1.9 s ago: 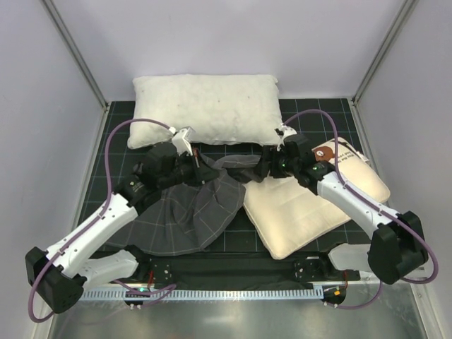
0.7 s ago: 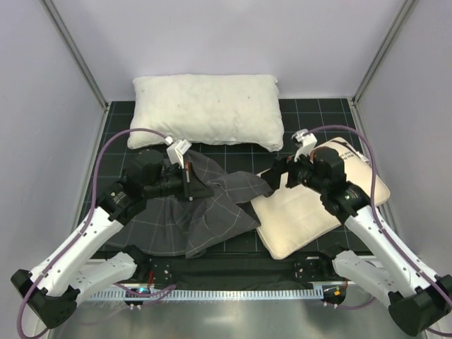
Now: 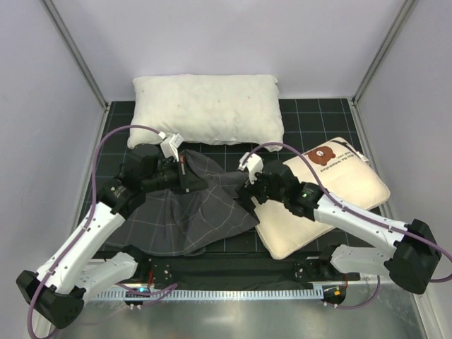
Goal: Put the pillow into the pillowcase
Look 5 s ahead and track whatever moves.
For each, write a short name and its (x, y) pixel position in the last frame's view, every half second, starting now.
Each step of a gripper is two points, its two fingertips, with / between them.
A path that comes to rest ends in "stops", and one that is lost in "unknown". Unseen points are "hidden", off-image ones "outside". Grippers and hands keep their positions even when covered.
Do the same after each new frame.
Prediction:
dark grey checked pillowcase: (184, 207) (184, 207) (185, 207) (187, 207) (187, 207) (188, 206) (188, 205) (189, 202) stops
robot's left gripper: (207, 184)/(207, 184) (211, 193)/(211, 193) (191, 188)/(207, 191) (214, 185)/(235, 196) (218, 192)/(243, 201) (219, 204)/(224, 205) (217, 190)/(217, 190) (200, 197)/(206, 198) (200, 203)/(211, 206) (206, 205)/(206, 205) (227, 212)/(227, 212)
robot's right gripper: (240, 198)/(254, 181) (251, 173)/(252, 172) (253, 161)/(254, 161) (249, 156)/(250, 156) (249, 155)/(250, 155) (253, 152)/(253, 152) (250, 148)/(251, 148) (266, 133)/(267, 133) (270, 130)/(271, 130) (274, 128)/(274, 128) (271, 131)/(271, 131)

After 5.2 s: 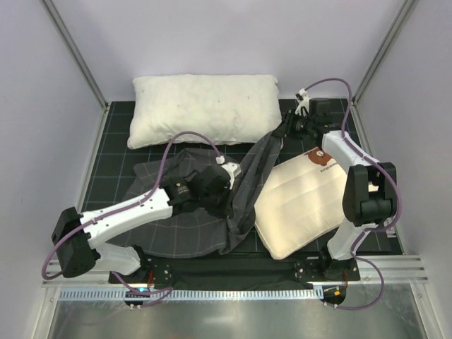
cream pillow with bear print: (314, 197) (314, 197) (314, 197) (315, 196) (335, 194) (347, 194) (339, 192) (330, 191) (326, 190) stops
robot's left gripper: (233, 215)/(233, 215) (234, 204)/(234, 204) (234, 204)/(234, 204) (234, 206)/(234, 206) (234, 206)/(234, 206) (234, 208)/(234, 208) (237, 212)/(237, 212) (242, 213)/(242, 213) (240, 208)/(240, 208) (232, 199)/(232, 199) (230, 202)/(230, 202)
robot's right gripper: (273, 133)/(277, 134) (295, 138)/(316, 144) (318, 180)/(338, 197) (310, 210)/(325, 231) (332, 207)/(333, 208) (370, 202)/(371, 203) (375, 191)/(376, 192) (336, 180)/(351, 199) (305, 173)/(328, 176) (268, 201)/(291, 194) (267, 211)/(290, 201)

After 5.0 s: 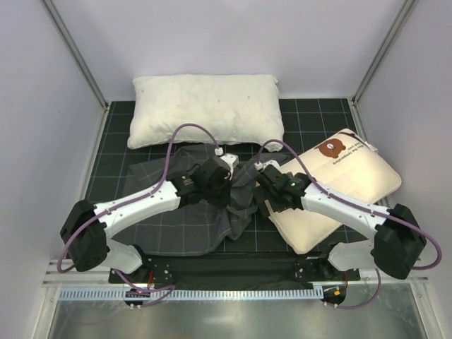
cream pillow with bear print: (326, 190) (326, 186) (326, 184) (328, 186) (326, 190) (323, 193) (321, 199) (319, 199) (319, 199) (318, 200) (320, 196)
robot's left gripper: (230, 202)/(230, 202) (233, 203)/(233, 203) (239, 197)/(239, 197) (230, 189)/(230, 189) (234, 192)/(234, 192) (237, 195)/(238, 196) (236, 183)/(237, 183) (221, 187)/(235, 192) (228, 175)/(247, 182) (236, 191)/(237, 191) (242, 176)/(242, 176)
robot's right gripper: (267, 211)/(290, 201) (278, 198)/(280, 197) (275, 186)/(277, 185) (289, 195)/(291, 194) (281, 202)/(283, 201) (282, 198)/(284, 197) (276, 211)/(277, 210) (270, 215)/(272, 214) (272, 215)/(274, 214) (271, 215)/(273, 214) (268, 216)/(270, 215)

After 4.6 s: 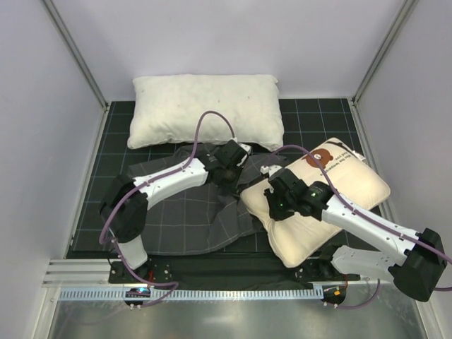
cream pillow with bear print: (316, 201) (320, 194) (325, 187) (327, 183) (328, 182) (328, 182) (325, 183) (284, 198) (284, 200) (278, 203) (267, 209)
dark grey checked pillowcase: (186, 201) (187, 200) (188, 200) (192, 202) (200, 205) (207, 205) (209, 204) (179, 194) (180, 194) (180, 199) (178, 213)
robot's left gripper: (235, 191)/(235, 191) (246, 178)/(246, 178) (250, 192)/(250, 192) (259, 193)/(259, 193) (275, 193)/(275, 193) (279, 197)/(279, 197) (282, 196)/(282, 196) (233, 184)/(233, 184) (230, 192)/(230, 192) (235, 197)/(235, 197) (239, 202)/(239, 202)
robot's right gripper: (271, 216)/(272, 215) (268, 213)/(270, 213) (271, 184)/(273, 184) (269, 166)/(271, 167) (268, 155)/(281, 160) (320, 168)/(339, 184) (324, 193)/(324, 194) (267, 208)/(283, 211) (302, 182)/(326, 192) (318, 195)/(329, 204) (281, 189)/(281, 189)

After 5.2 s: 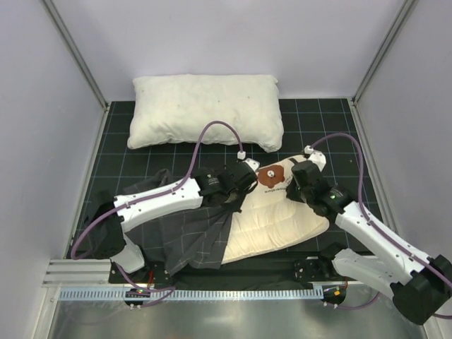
cream pillow with bear print: (268, 212) (278, 213) (278, 213) (278, 213) (278, 213) (280, 211) (283, 205) (282, 200) (282, 195) (280, 195) (274, 200)
dark grey checked pillowcase: (177, 218) (181, 218) (182, 218) (182, 218) (186, 221) (189, 219) (185, 206) (183, 199) (180, 195) (181, 192) (185, 184)
robot's left gripper: (238, 206)/(239, 206) (231, 196)/(244, 202) (226, 230)/(244, 243) (227, 242)/(243, 254) (239, 247)/(239, 247) (267, 196)/(267, 196) (248, 180)/(248, 180) (232, 164)/(232, 164) (229, 163)/(229, 163) (231, 164)/(231, 164) (252, 168)/(252, 168)
robot's right gripper: (288, 189)/(288, 189) (309, 194)/(309, 194) (308, 196)/(309, 197) (307, 196)/(308, 197) (307, 196)/(308, 196) (300, 188)/(310, 193) (279, 197)/(299, 196) (258, 219)/(281, 209) (252, 217)/(271, 200) (257, 201)/(257, 201) (249, 177)/(249, 177)

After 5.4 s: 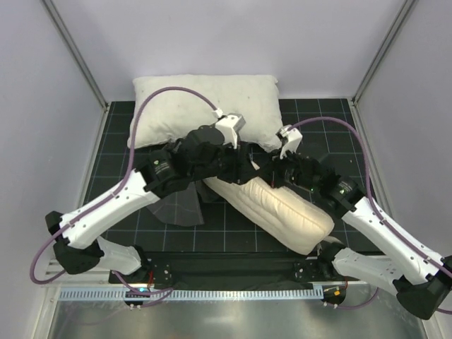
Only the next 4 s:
cream pillow with bear print: (268, 203) (274, 196) (274, 194) (274, 194) (274, 194) (276, 195) (276, 197) (273, 197) (280, 198)
dark grey checked pillowcase: (189, 178) (203, 164) (202, 160) (201, 160) (202, 161) (206, 170) (206, 172) (206, 172) (209, 167)
robot's left gripper: (246, 170)/(257, 174) (223, 160)/(249, 171) (206, 170)/(230, 178) (217, 154)/(234, 159) (223, 147)/(223, 147) (260, 176)/(260, 176) (257, 183)/(257, 183) (253, 181)/(253, 181) (254, 171)/(254, 171)
robot's right gripper: (257, 171)/(258, 171) (262, 158)/(262, 158) (263, 156)/(263, 156) (263, 157)/(264, 157) (263, 157)/(264, 157) (263, 159)/(263, 159) (258, 167)/(274, 159) (264, 194)/(281, 181) (267, 184)/(273, 180)

